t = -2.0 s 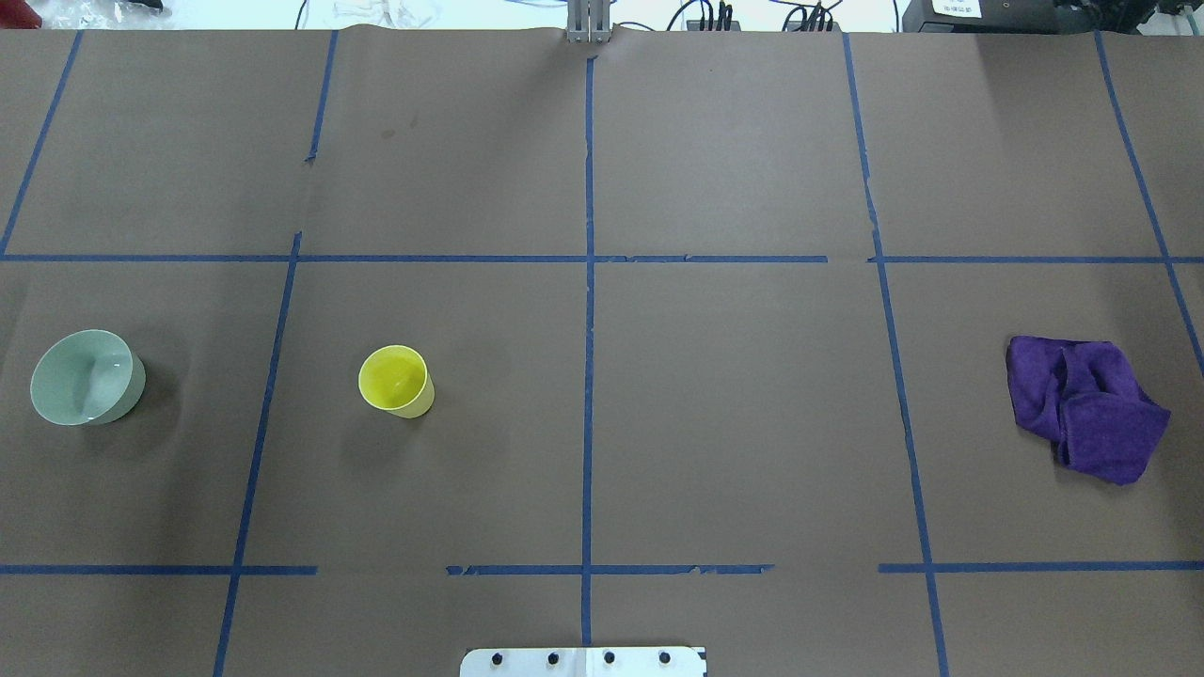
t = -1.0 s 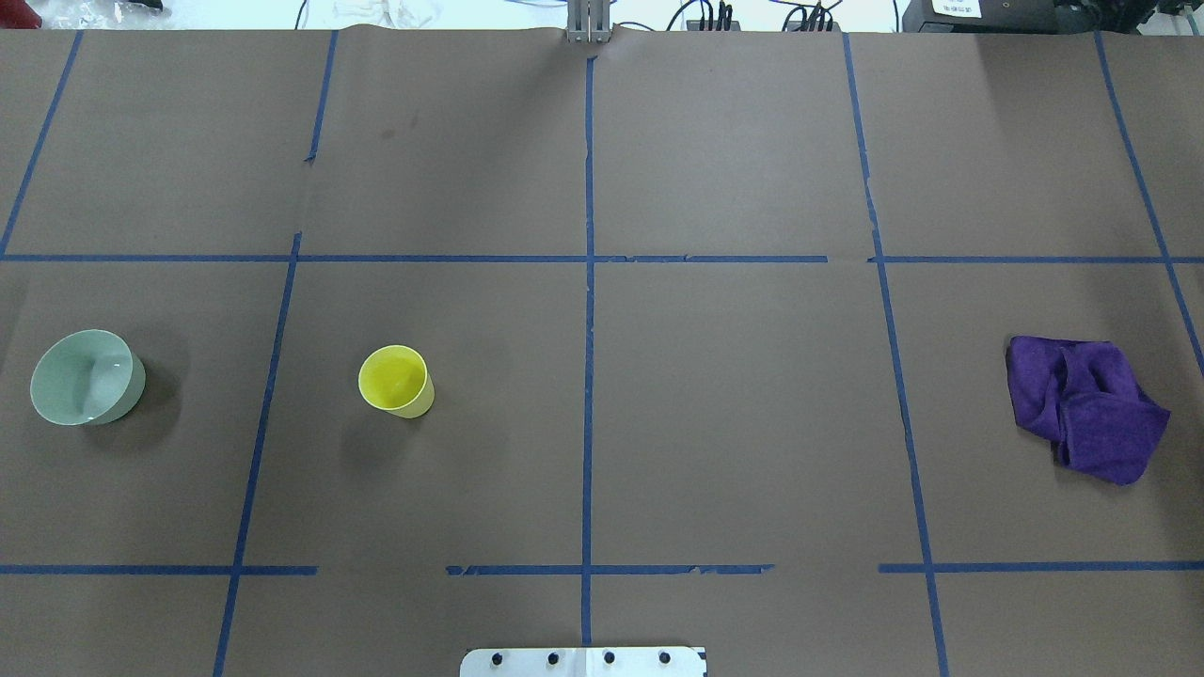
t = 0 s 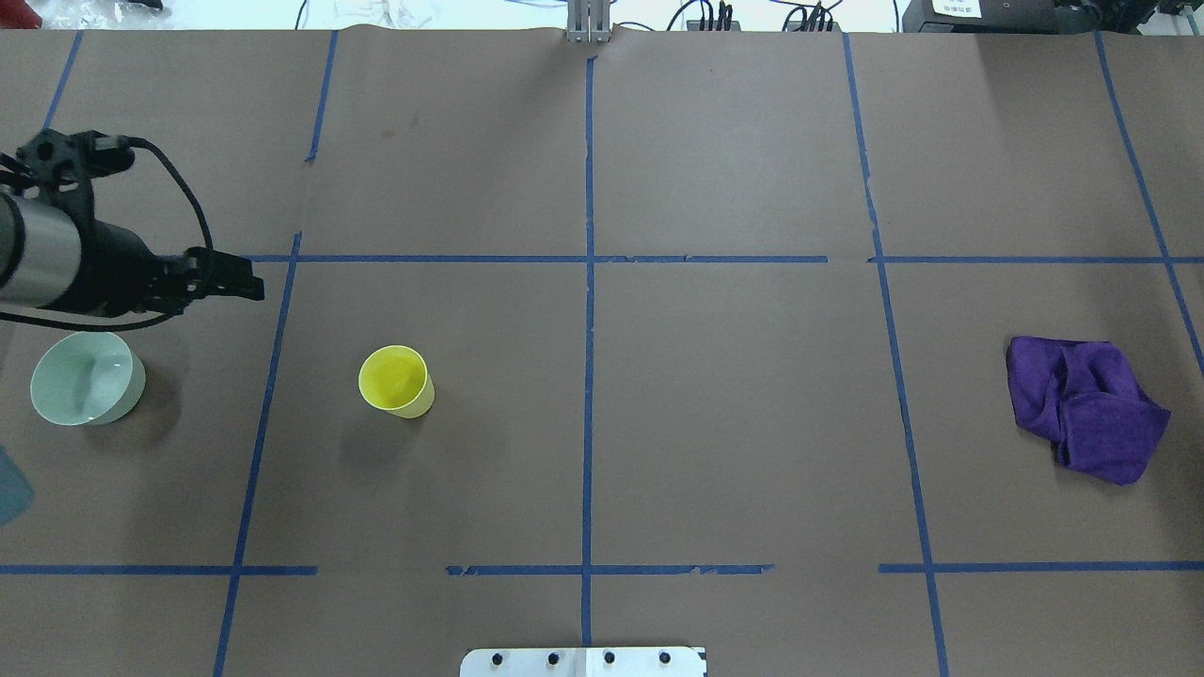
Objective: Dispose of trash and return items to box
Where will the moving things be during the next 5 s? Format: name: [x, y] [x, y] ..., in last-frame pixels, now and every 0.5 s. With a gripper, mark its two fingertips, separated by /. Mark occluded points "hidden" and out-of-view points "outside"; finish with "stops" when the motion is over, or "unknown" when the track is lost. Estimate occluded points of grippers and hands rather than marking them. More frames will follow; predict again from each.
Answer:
yellow cup: [397, 382] [397, 382] [397, 383] [401, 392] [370, 337] [324, 257] [251, 189] [154, 130] hidden hidden hidden
purple cloth: [1086, 406] [1086, 406] [1086, 406] [1086, 406] [1086, 406] [1086, 406] [1086, 406] [1086, 406] [1083, 401] [1078, 393] [1073, 385]
robot's left gripper: [182, 301]/[256, 288] [300, 362]/[371, 348] [334, 387]/[396, 377] [366, 402]/[392, 398] [356, 360]/[358, 359] [315, 272]/[318, 272] [215, 182]/[218, 181] [114, 118]/[117, 118] outside/[4, 74] outside outside
robot's right gripper: outside outside outside outside outside [1136, 275]/outside [1077, 357]/[1145, 359] [1060, 385]/[1128, 385] [1071, 392]/[1134, 392] [1092, 392]/[1102, 392] [1103, 368]/[1105, 368]

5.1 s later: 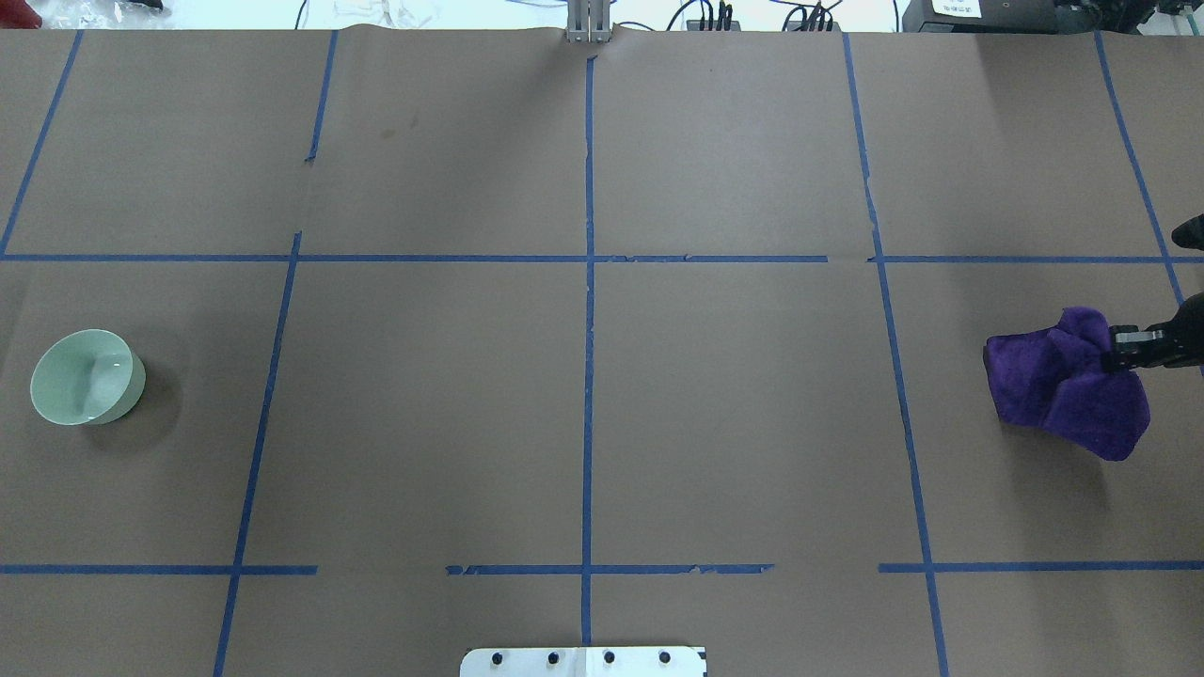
purple cloth: [1072, 384] [1096, 354] [1126, 332] [1167, 310] [1187, 295] hidden hidden hidden hidden hidden hidden
robot's left gripper: outside outside outside outside outside outside outside outside outside outside/[25, 330] [38, 369]/[88, 366]
robot's right gripper: [1106, 364]/[1108, 364] [1136, 326]/[1139, 326] [1177, 304]/[1180, 304] outside outside outside outside outside outside outside outside

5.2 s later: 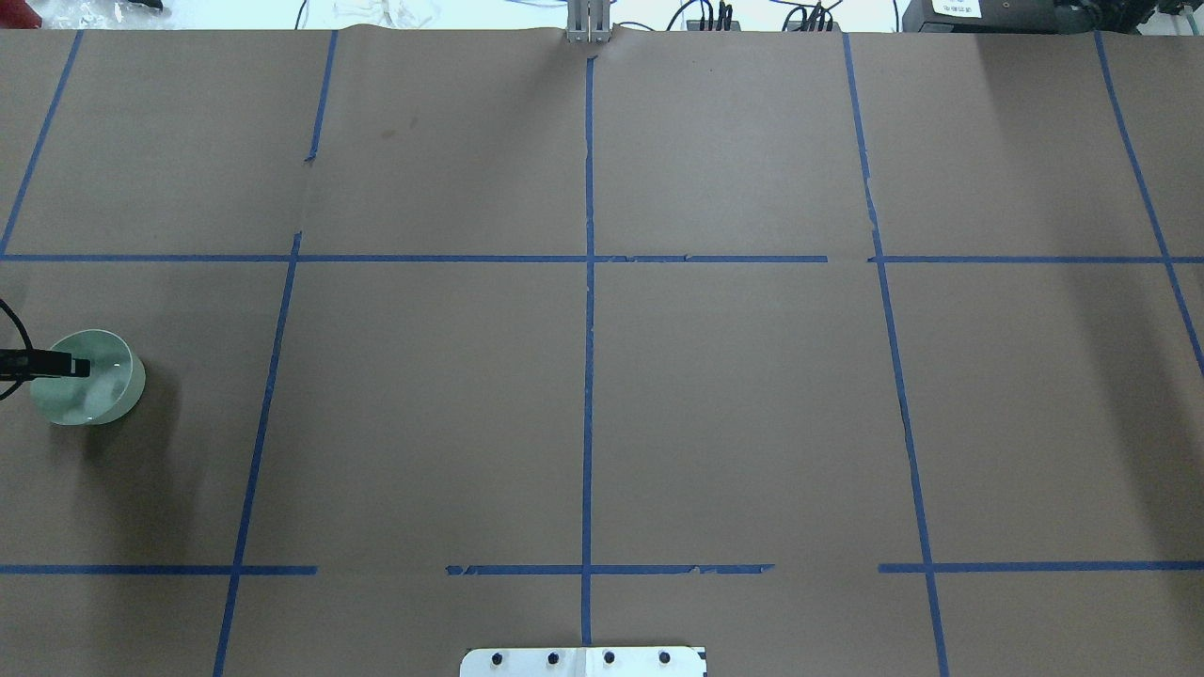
pale green bowl: [87, 378] [112, 375] [124, 373] [106, 372] [41, 333] hidden hidden hidden hidden hidden hidden
robot's left gripper: [50, 371]/[90, 369] [84, 372]/[86, 372] [96, 376]/[97, 376] [72, 375]/[74, 375] outside outside outside outside outside outside outside

